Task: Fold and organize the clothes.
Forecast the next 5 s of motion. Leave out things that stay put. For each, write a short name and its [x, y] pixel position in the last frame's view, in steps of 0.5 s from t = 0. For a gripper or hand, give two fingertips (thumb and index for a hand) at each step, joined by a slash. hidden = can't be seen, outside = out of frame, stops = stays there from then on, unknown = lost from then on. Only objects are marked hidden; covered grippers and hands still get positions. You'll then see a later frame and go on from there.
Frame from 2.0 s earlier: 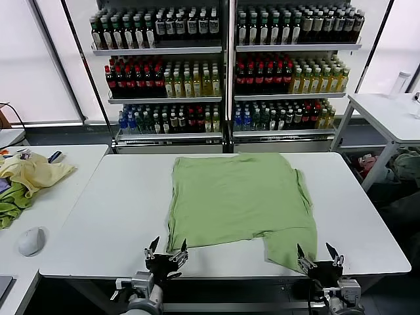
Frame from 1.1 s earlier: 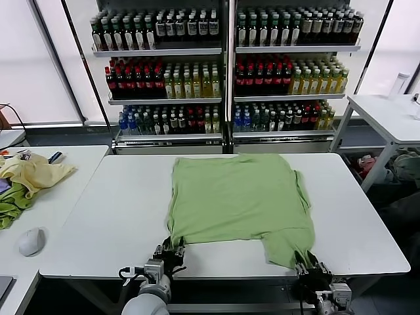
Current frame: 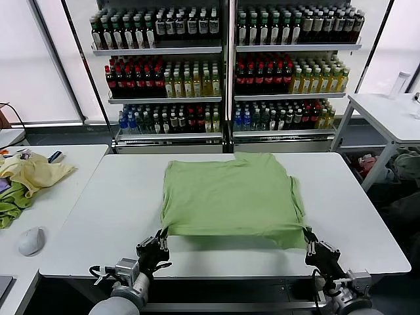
green shirt: [234, 199] [235, 190] [233, 189] [232, 188] [232, 188] [232, 189] [232, 191] [232, 194] [230, 206] [228, 221] [228, 221]
robot's left gripper: [167, 225]/[169, 225] [172, 213]/[174, 214] [171, 204]/[172, 205] [166, 201]/[172, 203] [156, 206]/[176, 212] [161, 209]/[176, 213] [171, 212]/[173, 212] [169, 217]/[171, 218] [164, 241]/[166, 241] [150, 248]/[158, 250] [133, 228]/[158, 232]
robot's right gripper: [305, 218]/[303, 218] [305, 198]/[304, 199] [300, 192]/[298, 192] [293, 197]/[287, 199] [310, 202]/[289, 206] [306, 206]/[289, 208] [297, 215]/[294, 215] [300, 223]/[298, 223] [302, 242]/[300, 242] [307, 237]/[294, 240] [309, 201]/[283, 205]

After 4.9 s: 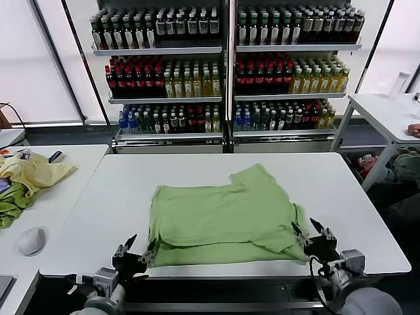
green shirt: [228, 221] [228, 221] [228, 221] [228, 221] [228, 221] [226, 221] [226, 220] [227, 222] [227, 231] [227, 236] [227, 236]
human hand: [411, 130]/[409, 134] [413, 127]/[413, 133] [414, 125]/[413, 132] [414, 125]/[414, 133] [415, 126]/[414, 135] [414, 127]/[413, 133] [412, 128]/[411, 133] [394, 132]/[388, 135] stops
robot's left gripper: [134, 233]/[156, 237] [143, 207]/[168, 210] [149, 186]/[172, 188] [151, 184]/[173, 186] [159, 189]/[171, 190] [165, 190]/[166, 190] [161, 185]/[163, 185] [159, 193]/[161, 193] [160, 209]/[161, 210] [159, 215]/[165, 216] [143, 225]/[165, 227]
robot's right gripper: [311, 208]/[286, 213] [296, 181]/[273, 184] [284, 167]/[263, 169] [275, 171]/[255, 172] [264, 176]/[254, 176] [260, 178]/[259, 178] [266, 172]/[265, 172] [276, 179]/[275, 179] [283, 201]/[281, 201] [287, 212]/[279, 213] [294, 216]/[272, 219]

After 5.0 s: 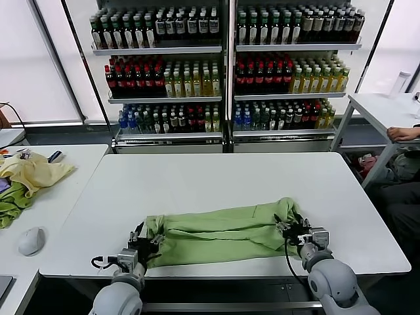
green shirt: [227, 236] [225, 236] [206, 234] [191, 231] [185, 228] [187, 228] [193, 228] stops
human hand: [394, 135]/[389, 138] [400, 158]/[398, 165] [403, 170]/[402, 178] [406, 171]/[405, 178] [408, 169]/[408, 177] [409, 168]/[410, 177] [410, 168]/[411, 177] [411, 168]/[412, 177] [411, 169]/[411, 177] [411, 168]/[411, 177] [414, 169]/[415, 178]
robot's left gripper: [143, 225]/[165, 227] [146, 234]/[163, 234] [138, 228]/[140, 228] [95, 201]/[97, 201] [132, 191]/[134, 191] [188, 201]/[189, 201] [215, 206]/[223, 207] [192, 202]/[215, 203] [151, 211]/[175, 210] [154, 218]/[173, 217] [165, 221]/[170, 221]
robot's right gripper: [294, 216]/[272, 219] [297, 217]/[272, 219] [298, 214]/[273, 216] [299, 212]/[274, 214] [298, 212]/[274, 215] [298, 211]/[274, 214] [297, 212]/[273, 215] [297, 211]/[272, 214] [298, 211]/[273, 214] stops

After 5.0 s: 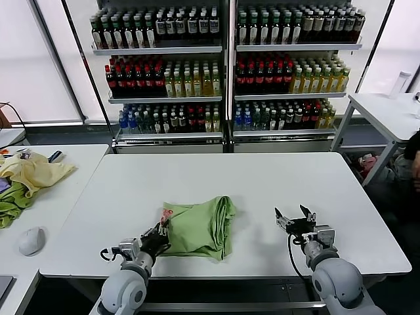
green shirt: [196, 229] [153, 218] [110, 207] [111, 202] [150, 203] [179, 206] [184, 207] [184, 207] [184, 207] [198, 203] [226, 199]
human hand: [414, 169]/[415, 178] outside outside outside outside outside [413, 173]/[414, 181] [412, 172]/[413, 180] [410, 171]/[411, 179] [408, 174]/[409, 182] [404, 177]/[403, 186]
robot's left gripper: [165, 221]/[170, 221] [160, 211]/[161, 210] [97, 188]/[98, 187] [105, 175]/[107, 174] [179, 189]/[181, 189] [218, 187]/[228, 188] [186, 182]/[211, 183] [136, 190]/[163, 188] [121, 199]/[149, 195] [121, 202]/[150, 199] [123, 206]/[152, 203]
robot's right gripper: [300, 209]/[275, 212] [303, 206]/[277, 209] [300, 204]/[275, 207] [299, 202]/[273, 204] [300, 199]/[275, 202] [297, 198]/[272, 200] [271, 197]/[247, 200] [232, 200]/[209, 204] [219, 204]/[209, 205] [229, 199]/[228, 199] [260, 188]/[257, 188]

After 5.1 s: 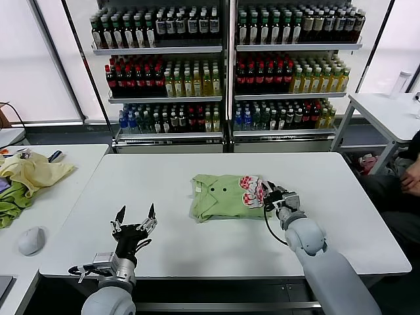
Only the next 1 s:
human hand: [404, 178]/[402, 186] outside [411, 194]/[410, 201]
robot's right gripper: [266, 185]/[261, 186] [292, 178]/[271, 183] [302, 185]/[275, 191]

